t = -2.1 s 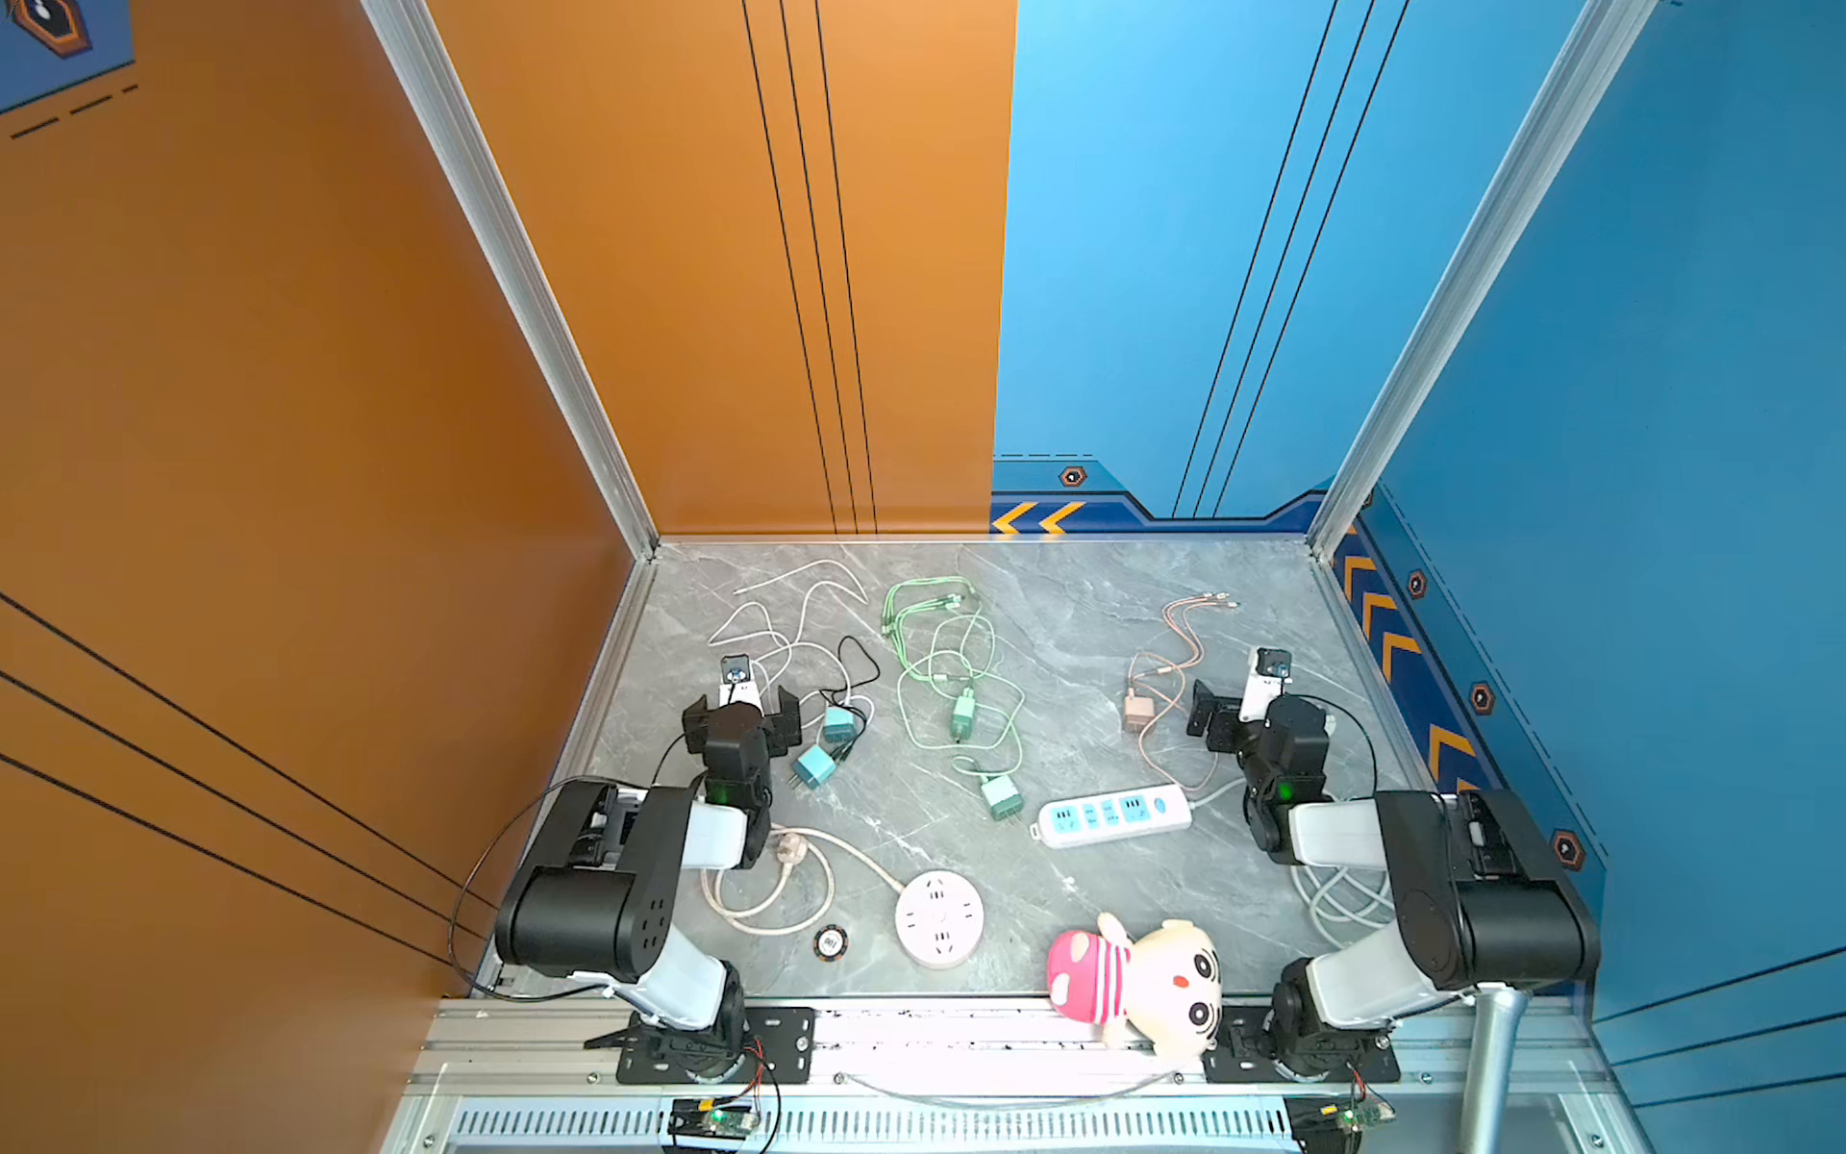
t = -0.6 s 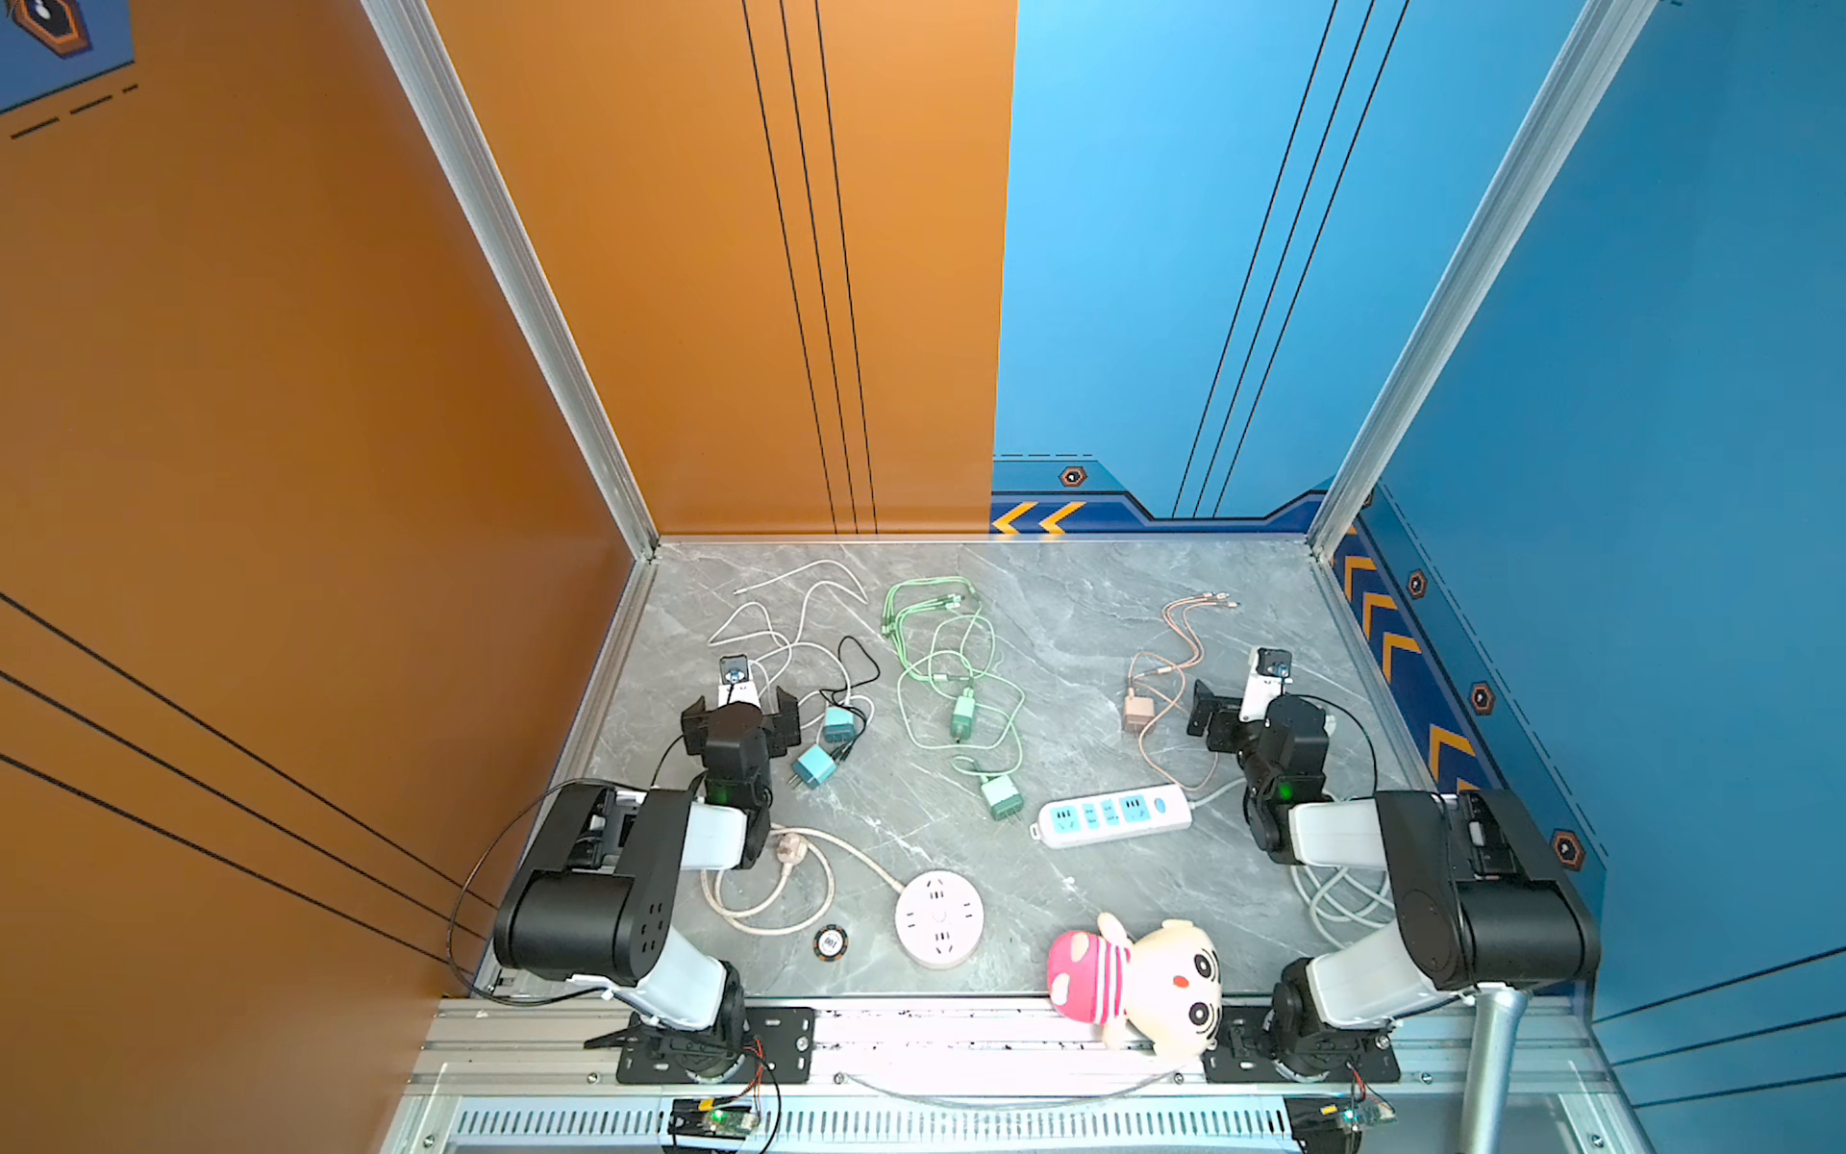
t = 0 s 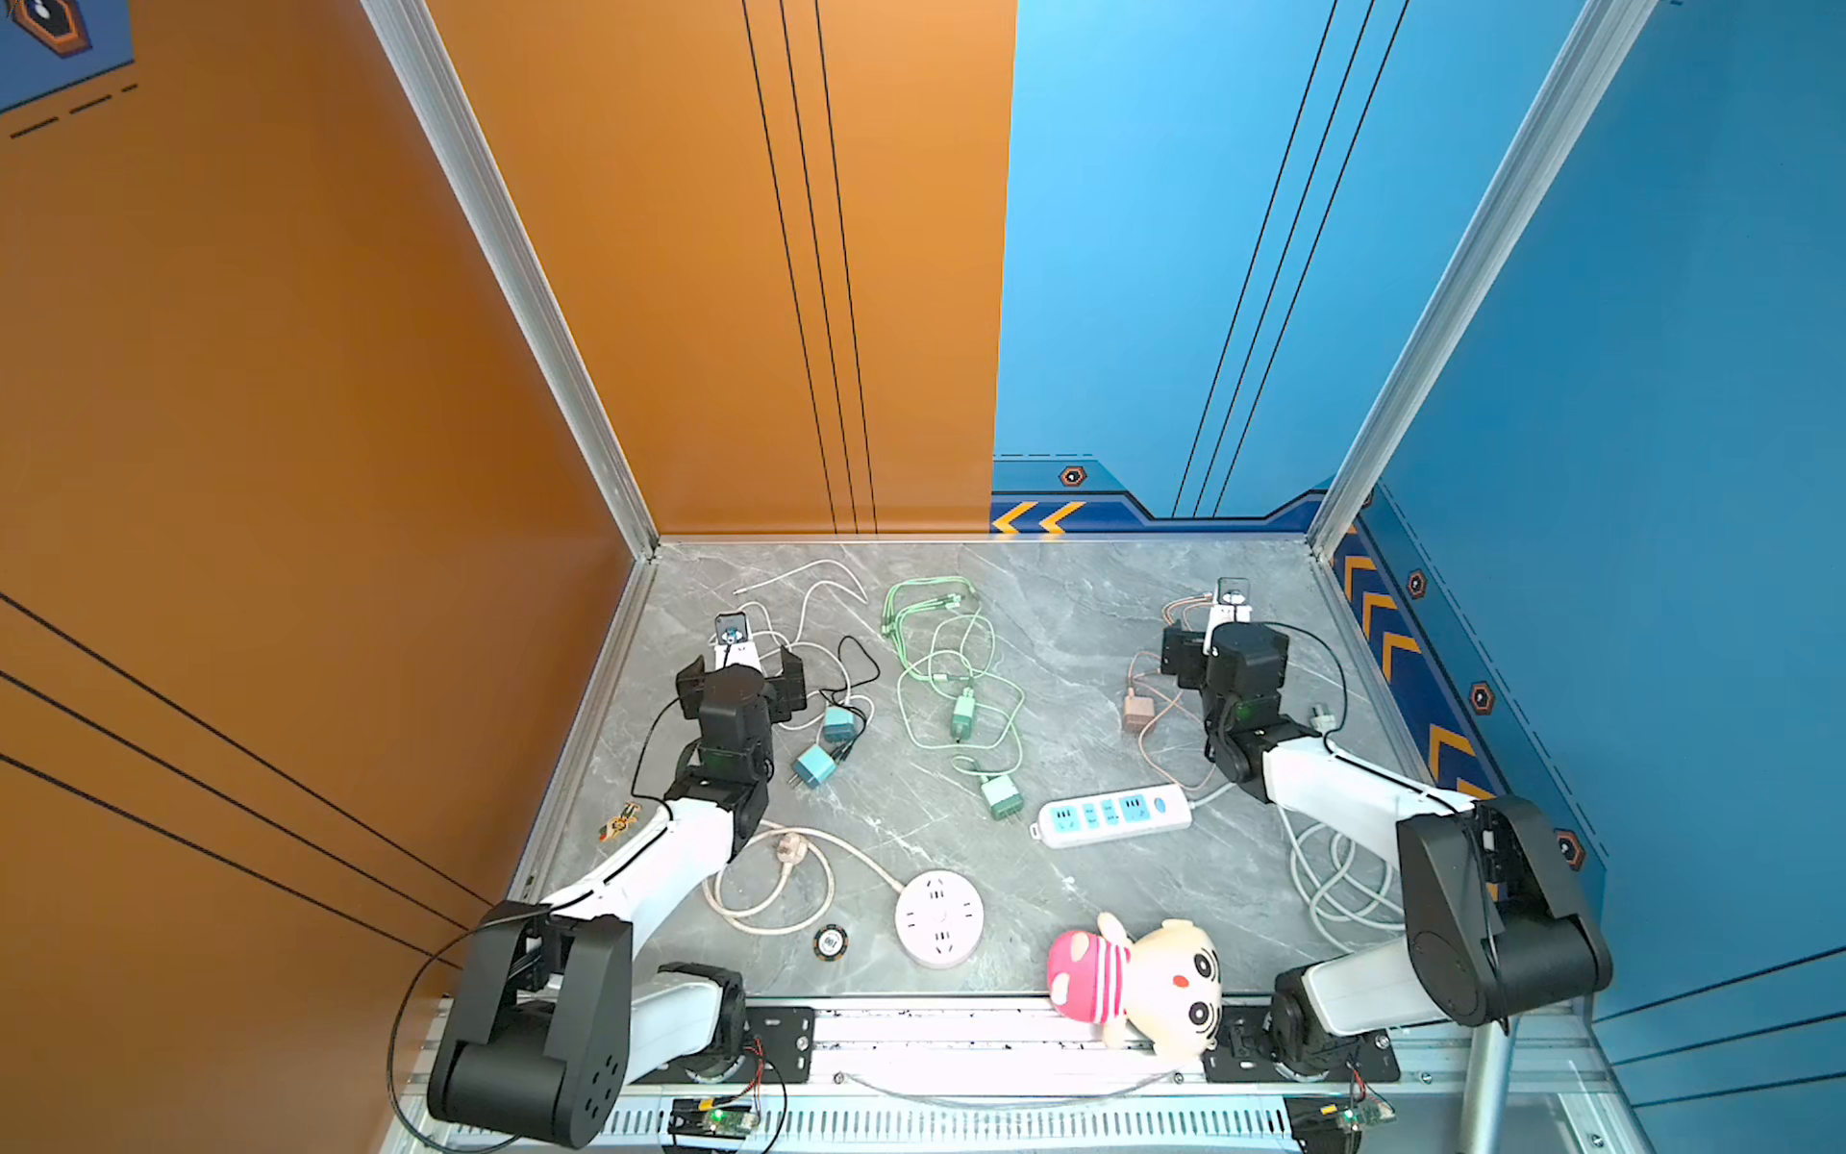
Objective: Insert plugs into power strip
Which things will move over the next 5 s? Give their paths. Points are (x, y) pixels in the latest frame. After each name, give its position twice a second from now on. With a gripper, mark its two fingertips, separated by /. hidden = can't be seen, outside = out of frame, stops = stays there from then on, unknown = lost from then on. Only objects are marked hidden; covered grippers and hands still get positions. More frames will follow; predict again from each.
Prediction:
teal charger plug with black cable: (813, 765) (813, 765) hidden hidden hidden hidden hidden hidden hidden (902, 747) (901, 748)
robot's left gripper: (709, 660)/(782, 652) (742, 721)/(815, 716) (753, 749)/(823, 753) (781, 761)/(843, 773) (791, 759)/(842, 769) (806, 770)/(843, 778) (815, 771)/(841, 778) (835, 747)/(862, 757) (865, 746)/(891, 763) stops
robot's right gripper: (1181, 625)/(1257, 629) (1092, 616)/(1166, 602) (1067, 618)/(1137, 604) (1071, 622)/(1141, 610) (1073, 623)/(1144, 611) (1074, 626)/(1145, 615) (1065, 634)/(1134, 624) (1014, 642)/(1066, 634) (965, 682)/(994, 683) (940, 709)/(959, 707) (932, 728)/(947, 726)

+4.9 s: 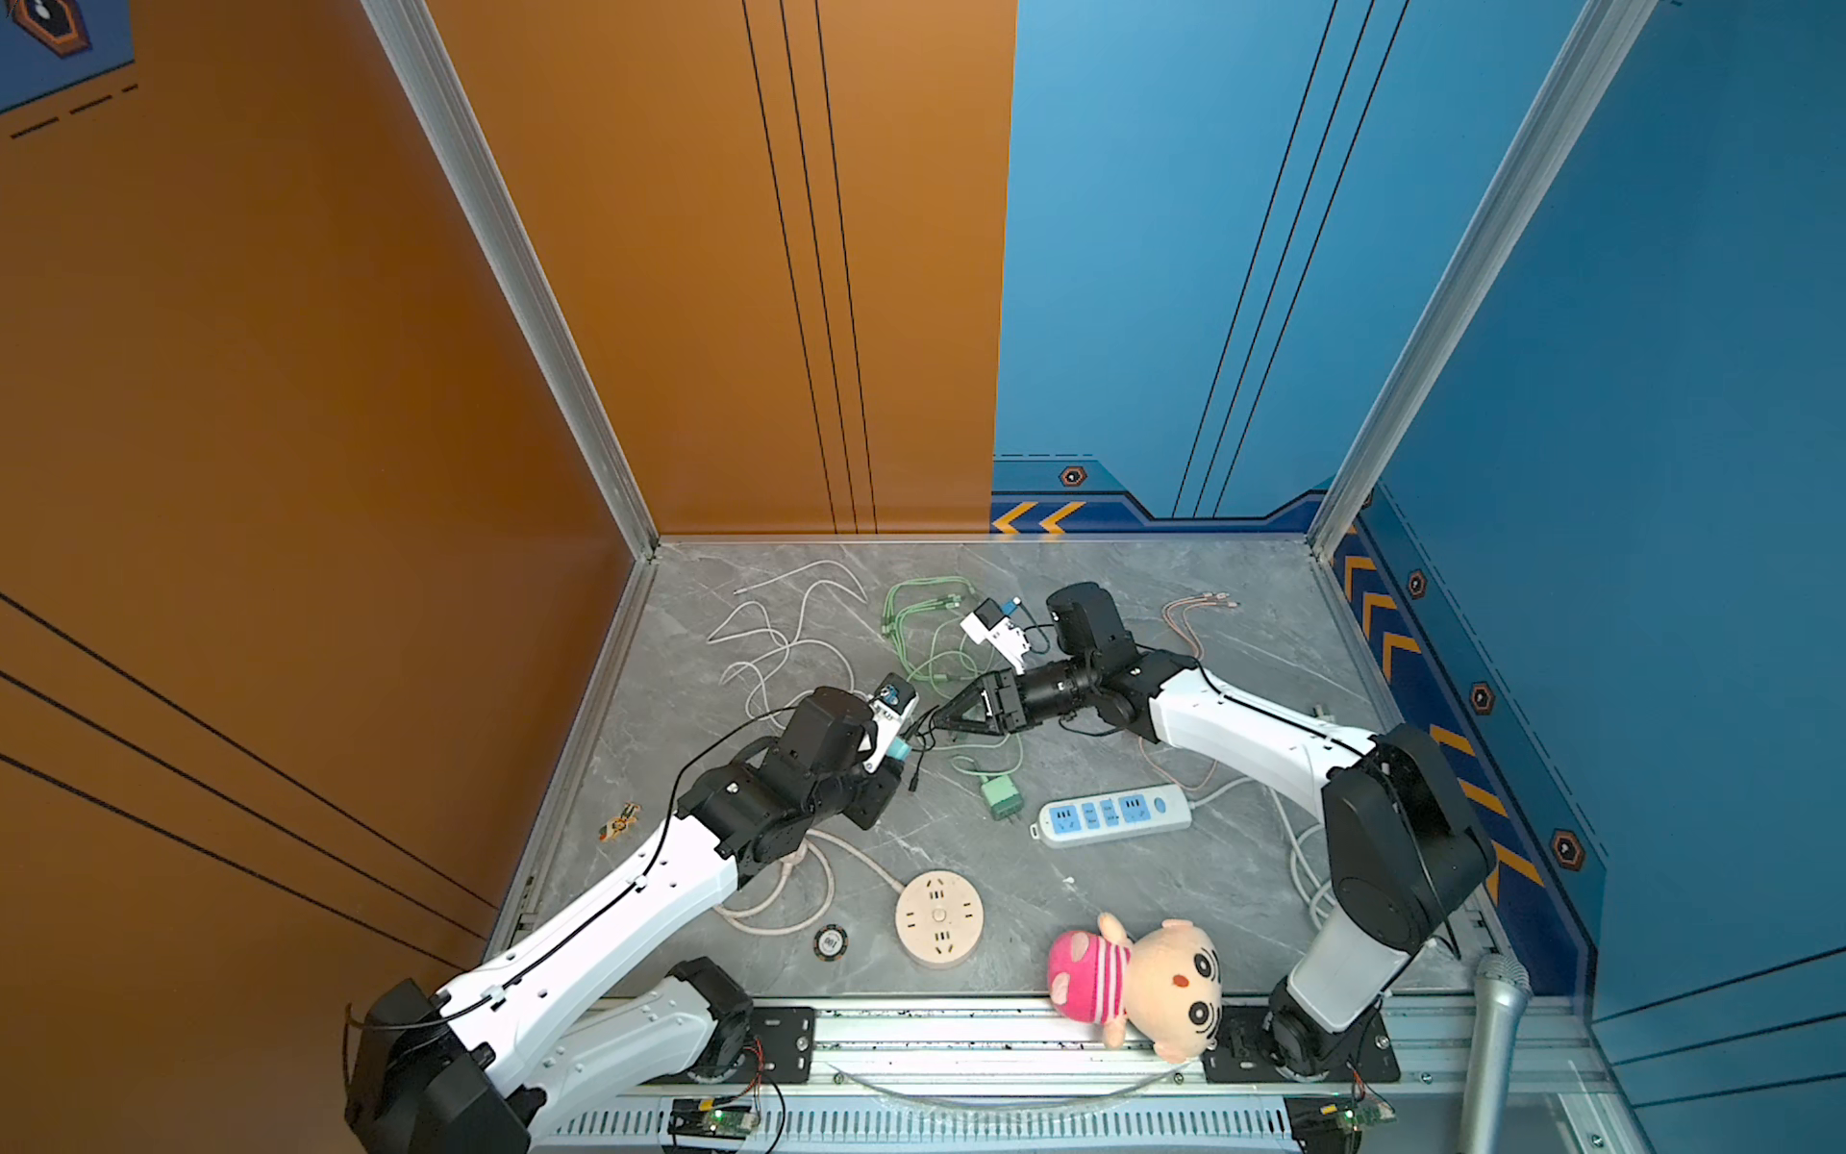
teal charger plug with black cable: (900, 747) (903, 750) (913, 754) (922, 756) (926, 756) (925, 755) (923, 753) (925, 755) (932, 763) (935, 772) (940, 782)
robot's left gripper: (874, 748)/(899, 767) (881, 746)/(905, 766) (892, 756)/(915, 778) (899, 753)/(921, 775) (907, 757)/(929, 779) (907, 754)/(929, 777) (889, 738)/(924, 769) (883, 736)/(918, 768) (896, 742)/(928, 778) (908, 750)/(933, 782) (919, 759)/(938, 790)
robot's right gripper: (935, 721)/(951, 720) (918, 737)/(933, 735) (910, 750)/(925, 749) (910, 761)/(923, 759) (910, 763)/(922, 762) (911, 763)/(919, 762) (907, 758)/(914, 754) (913, 751)/(919, 747) (919, 763)/(924, 757) (917, 775)/(922, 768) (924, 785)/(930, 778)

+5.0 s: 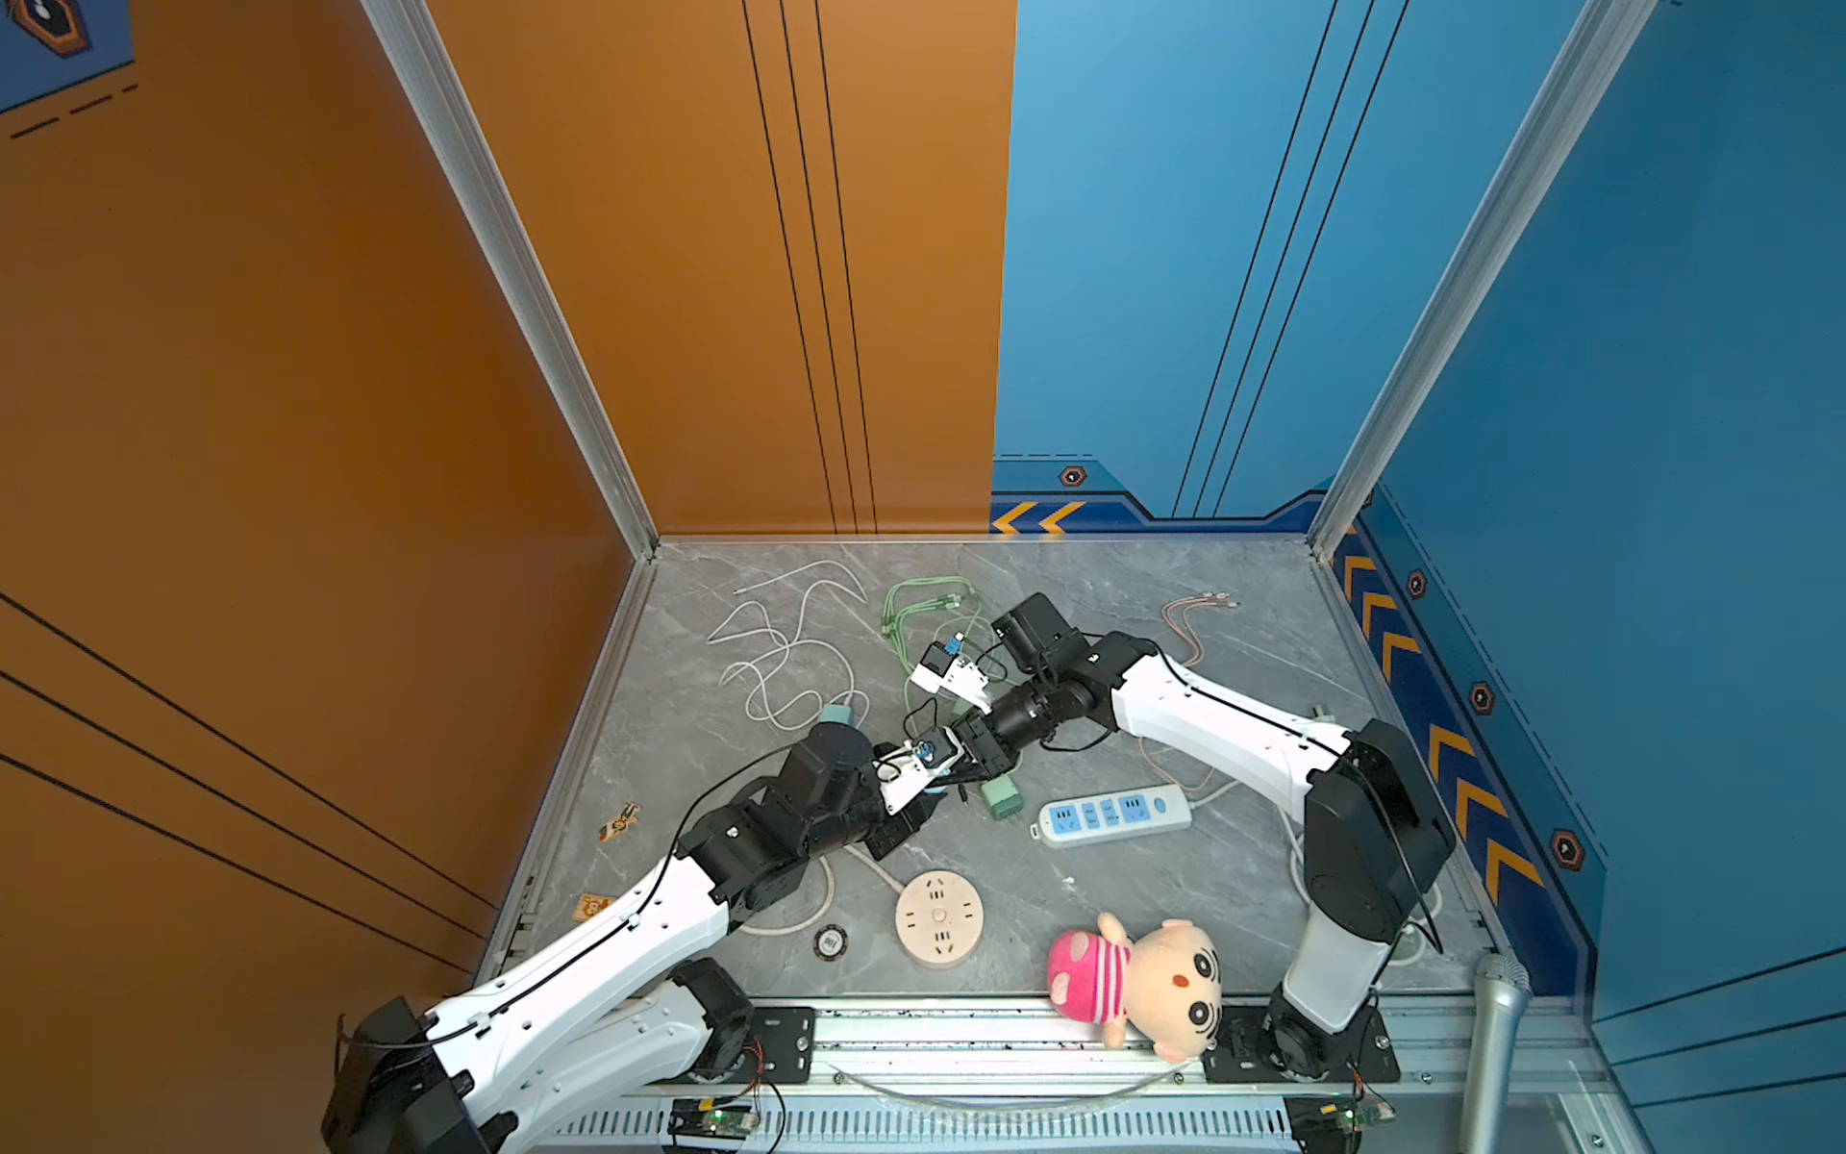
teal charger plug with black cable: (940, 782) (943, 788) (923, 767) (957, 791) (977, 805) (972, 806) (965, 818) (982, 790) (1003, 787) (1024, 797) (1019, 766)
robot's left gripper: (919, 759)/(938, 790) (924, 765)/(941, 798) (888, 750)/(918, 788) (820, 697)/(863, 721) (855, 716)/(891, 732) (917, 744)/(950, 769) (959, 745)/(969, 753) (899, 675)/(901, 676) (845, 664)/(846, 663) (871, 634)/(896, 634) (900, 678)/(926, 686)
robot's right gripper: (924, 785)/(930, 778) (931, 795)/(936, 787) (928, 779)/(932, 768) (973, 805)/(977, 792) (985, 816)/(988, 803) (977, 815)/(977, 803) (972, 829)/(971, 816) (987, 809)/(987, 795) (1019, 773)/(1022, 760) (1012, 781)/(1014, 769) (1010, 749)/(1015, 739)

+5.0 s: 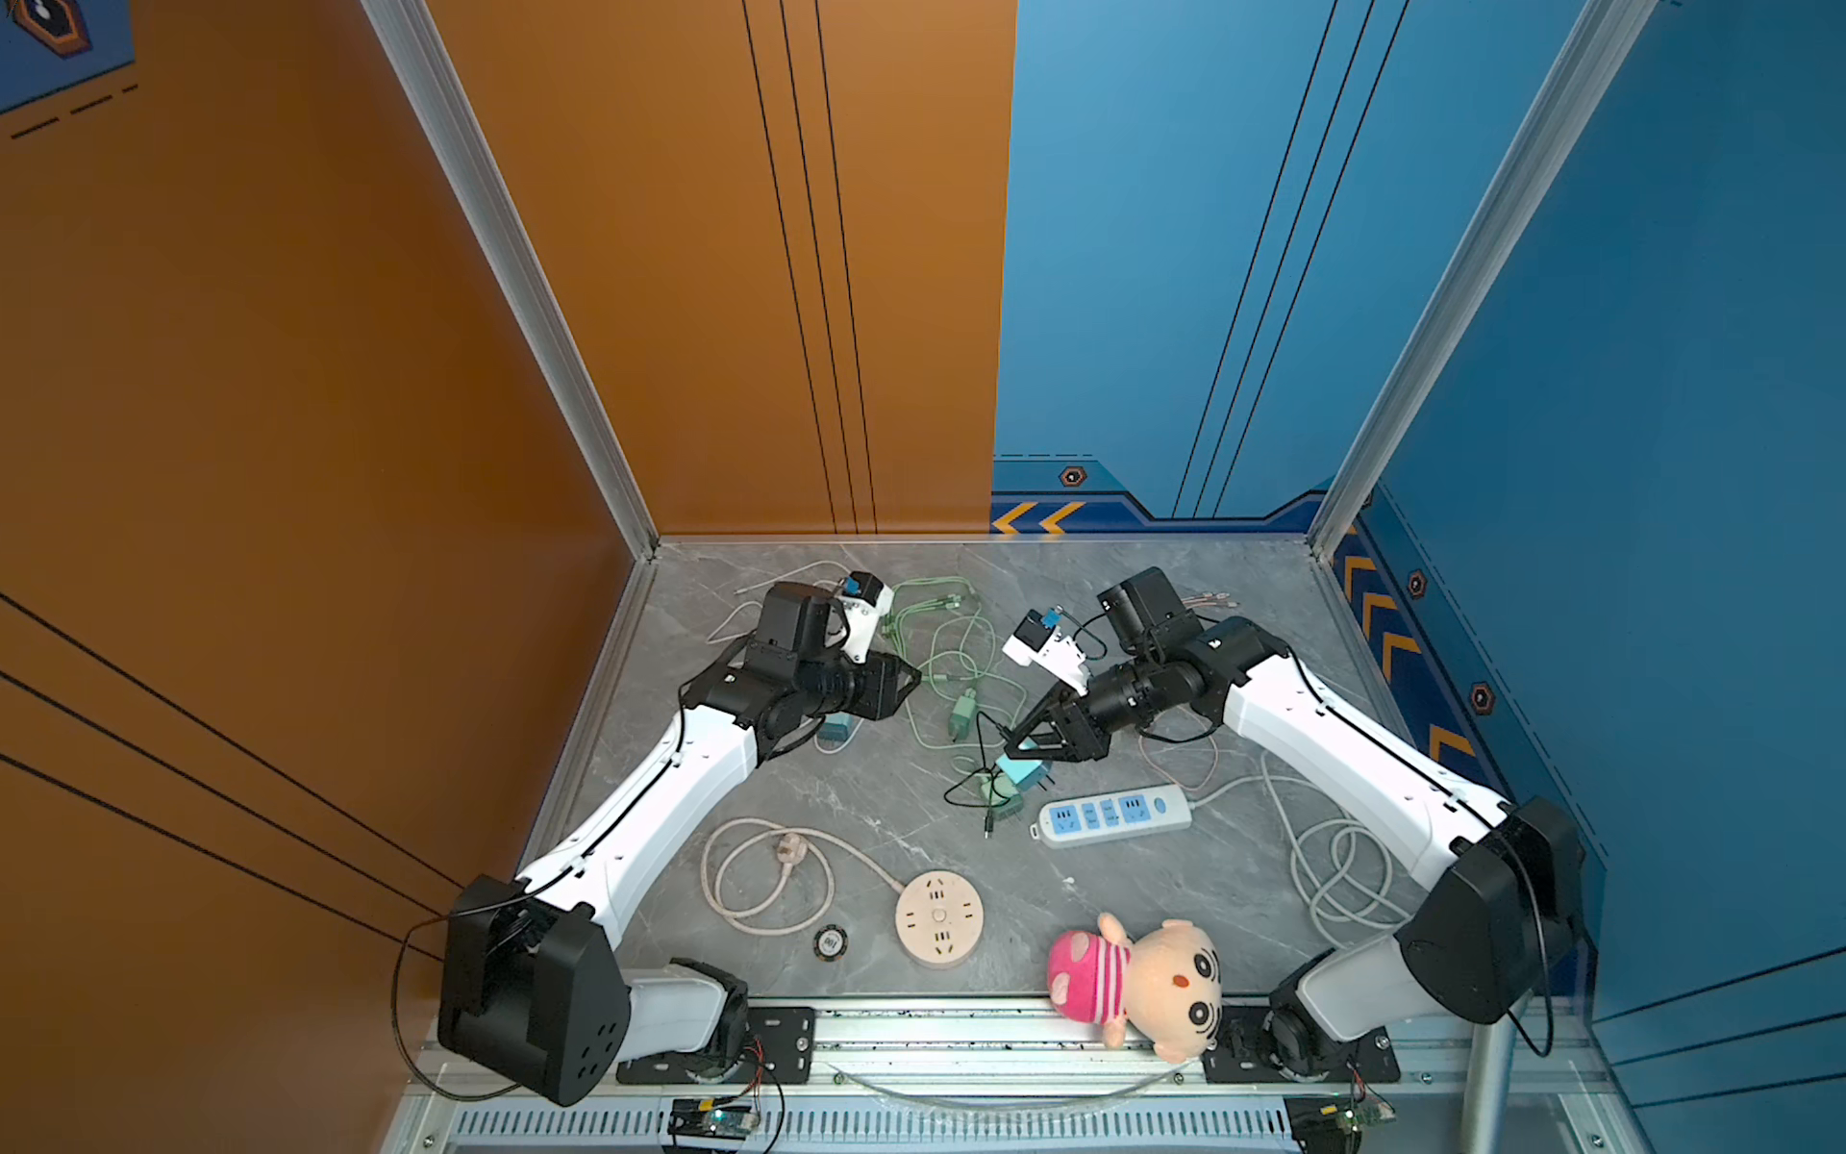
teal charger plug with black cable: (1018, 767) (1024, 747) (1024, 745) (1023, 744) (1021, 741) (1014, 746) (1015, 754) (1018, 764) (976, 782) (948, 782) (934, 760)
robot's left gripper: (893, 672)/(920, 679) (935, 751)/(960, 772) (960, 779)/(978, 797) (952, 754)/(973, 775) (934, 762)/(957, 788) (946, 731)/(968, 756) (949, 711)/(951, 713) (850, 607)/(852, 608) (806, 605)/(808, 605) (814, 636)/(836, 636) (814, 662)/(848, 662)
robot's right gripper: (1009, 750)/(1014, 740) (1015, 731)/(1021, 721) (1013, 729)/(1019, 719) (1014, 728)/(1021, 718) (1013, 724)/(1020, 716) (1002, 728)/(1009, 719) (1003, 727)/(1010, 718) (1009, 745)/(1016, 737) (971, 767)/(979, 760) (937, 772)/(947, 768) (925, 744)/(934, 740)

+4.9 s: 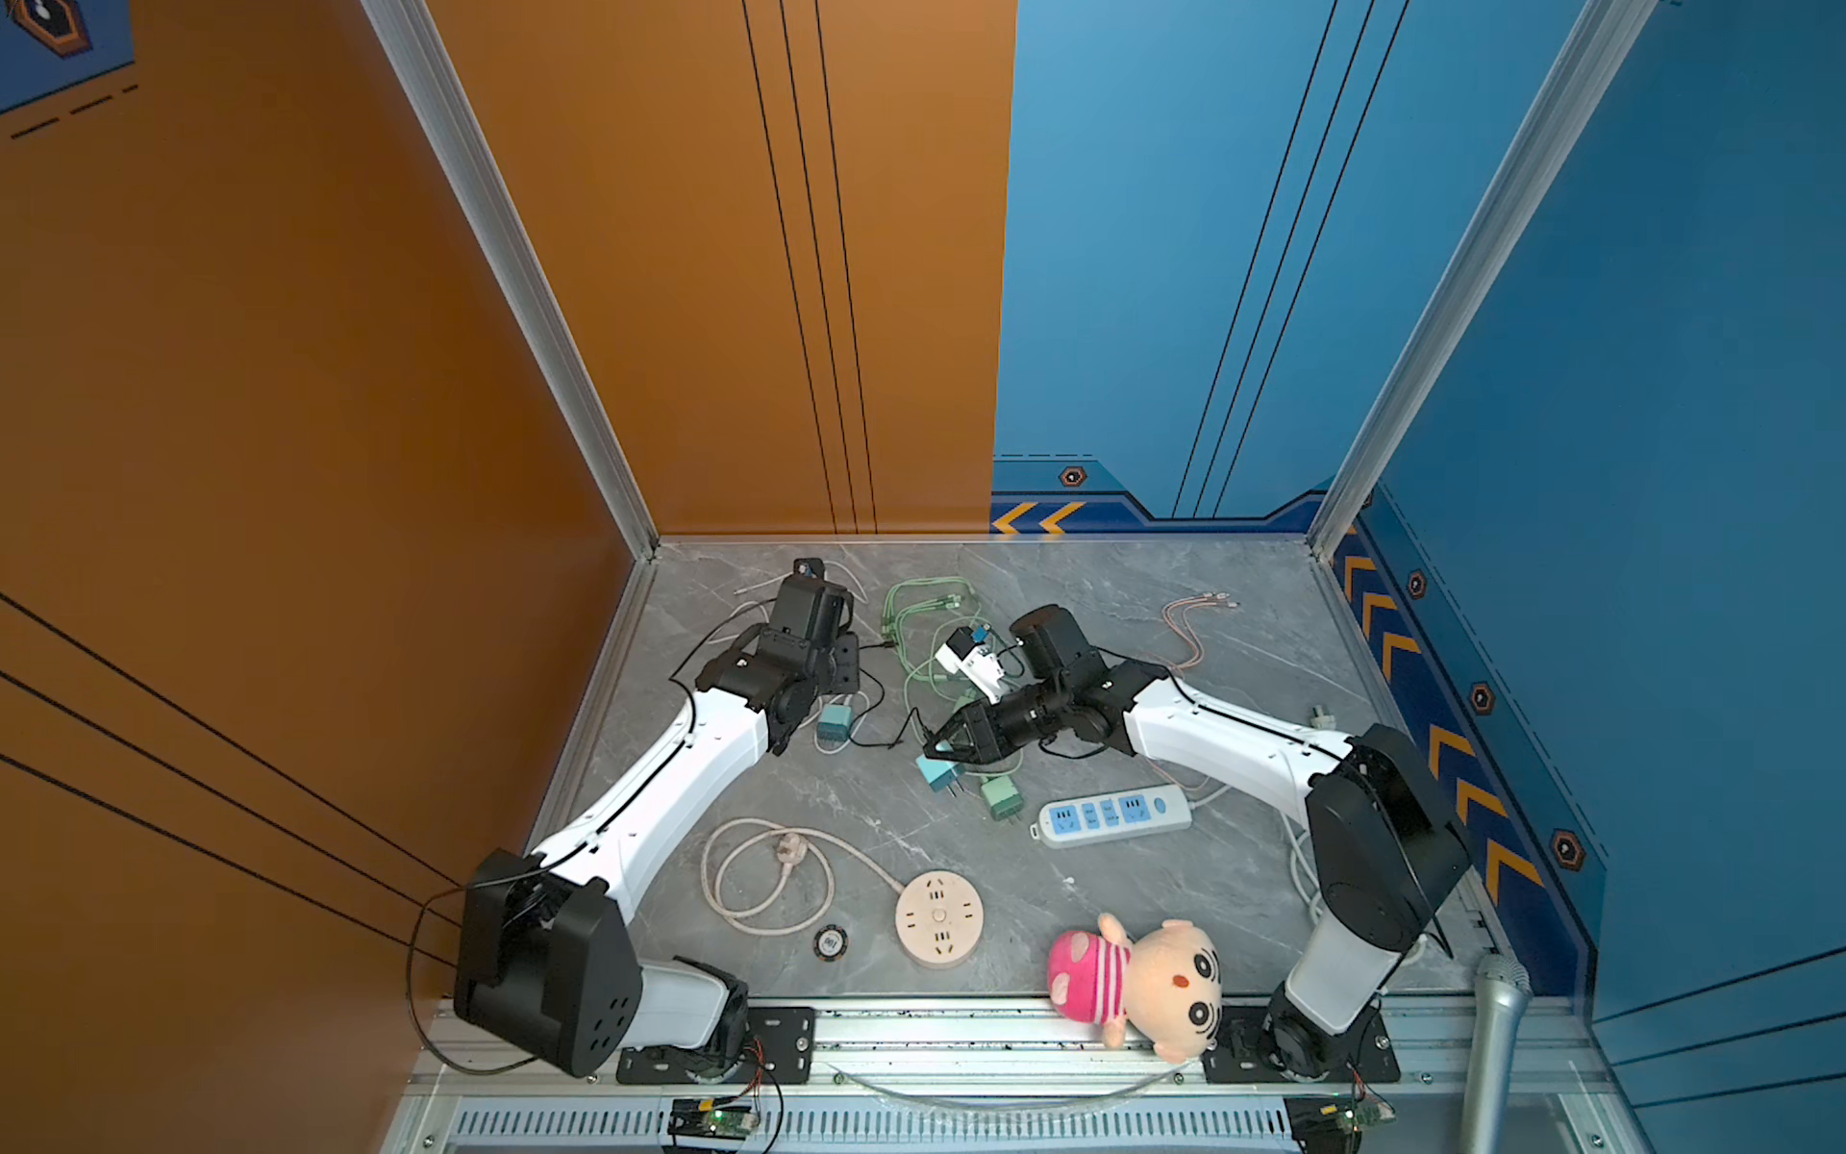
teal charger plug with black cable: (937, 767) (909, 713) (906, 692) (904, 699) (898, 701) (895, 696) (896, 714) (902, 732) (903, 741) stops
robot's left gripper: (810, 653)/(845, 652) (814, 726)/(862, 723) (872, 753)/(925, 757) (865, 737)/(917, 734) (887, 729)/(936, 729) (887, 719)/(923, 719) (880, 726)/(911, 732) (883, 738)/(913, 750) (885, 736)/(912, 756) stops
robot's right gripper: (928, 750)/(937, 746) (906, 694)/(916, 693) (908, 672)/(916, 674) (907, 678)/(915, 681) (896, 686)/(904, 689) (891, 685)/(898, 690) (891, 698)/(896, 703) (894, 719)/(899, 725) (898, 723)/(896, 733) stops

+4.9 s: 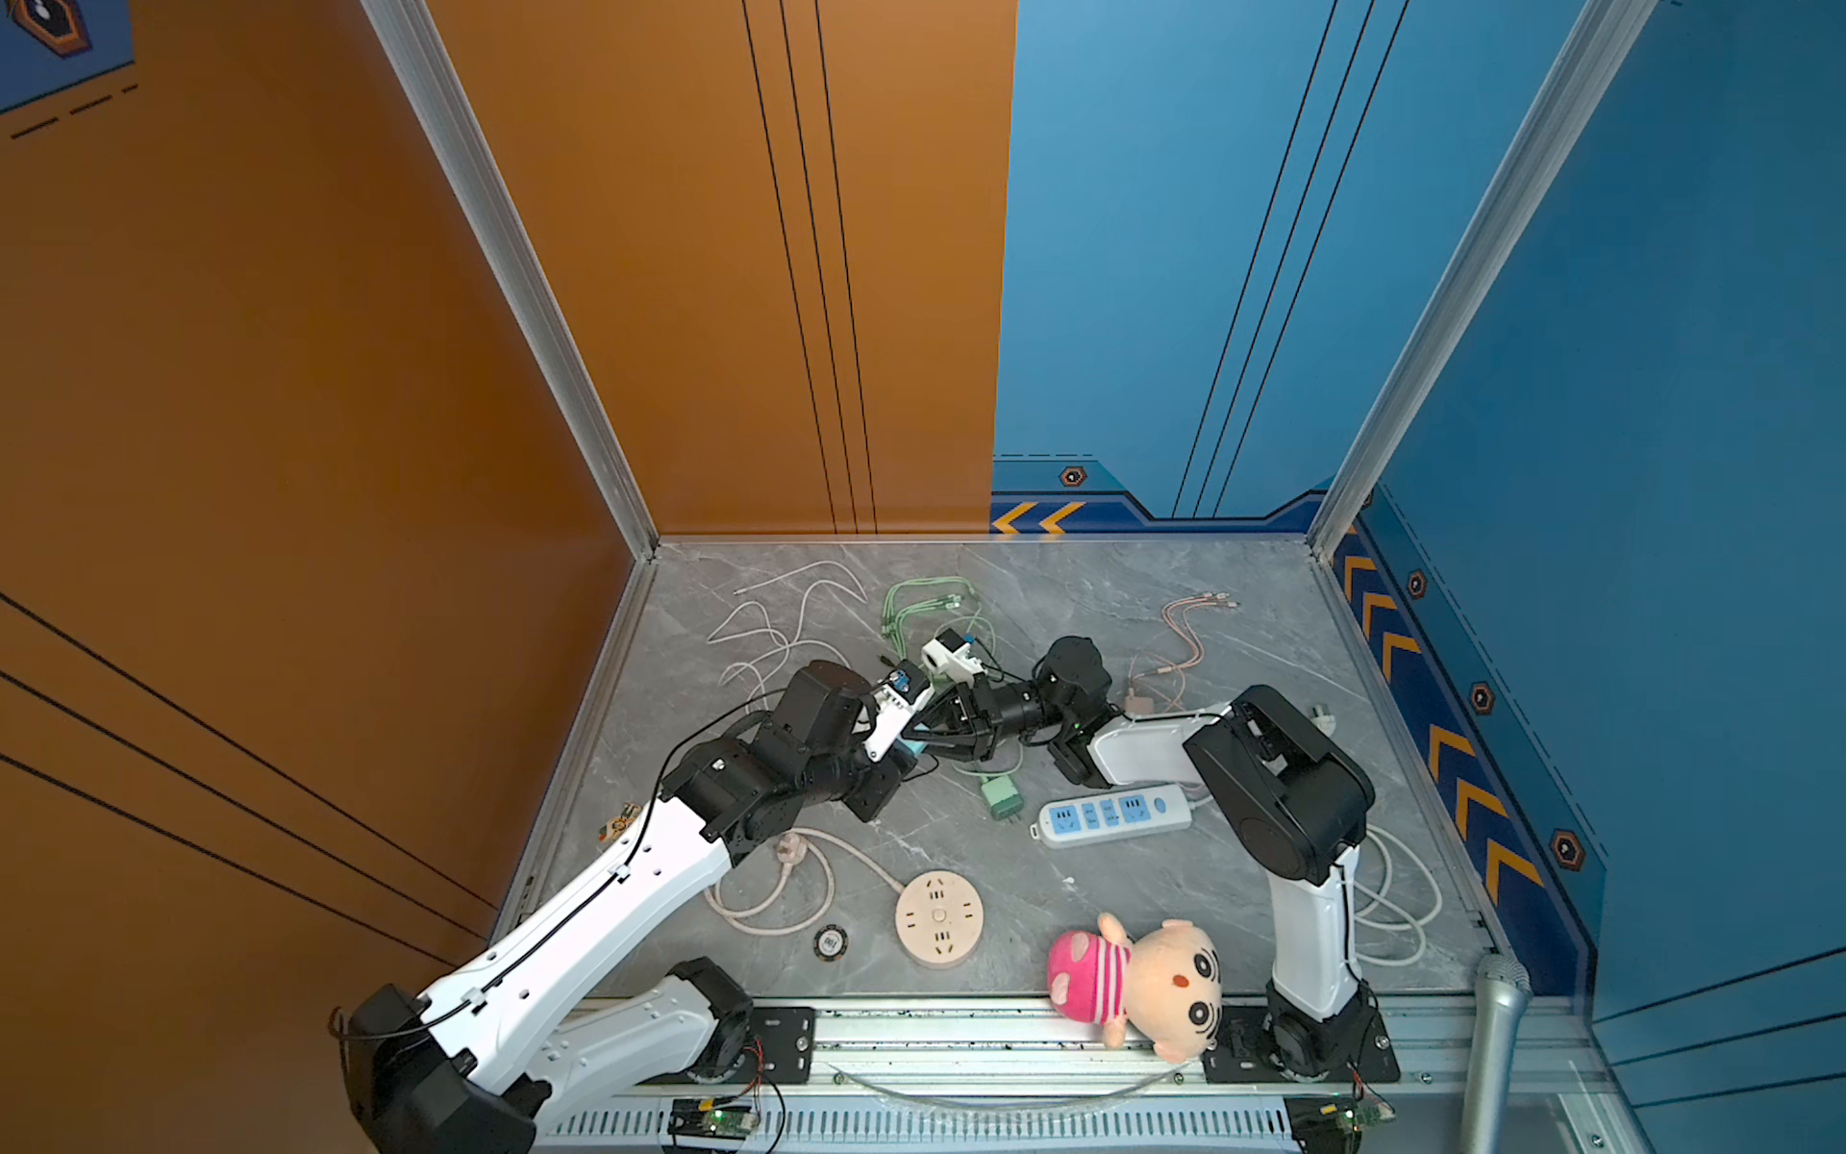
teal charger plug with black cable: (909, 747) (927, 751) (939, 754) (939, 756) (937, 756) (936, 757) (935, 764) (942, 779) (952, 796) stops
robot's left gripper: (890, 742)/(913, 765) (882, 725)/(918, 759) (895, 742)/(932, 781) (914, 744)/(951, 784) (913, 738)/(949, 774) (917, 751)/(946, 778) (922, 754)/(945, 777) (933, 769)/(952, 797) (946, 787)/(961, 818) stops
robot's right gripper: (902, 733)/(901, 743) (912, 737)/(919, 741) (929, 753)/(938, 755) (926, 754)/(935, 756) (924, 756)/(933, 758) (925, 755)/(933, 756) (921, 760)/(929, 761) (929, 783)/(940, 783) (935, 793)/(945, 794) stops

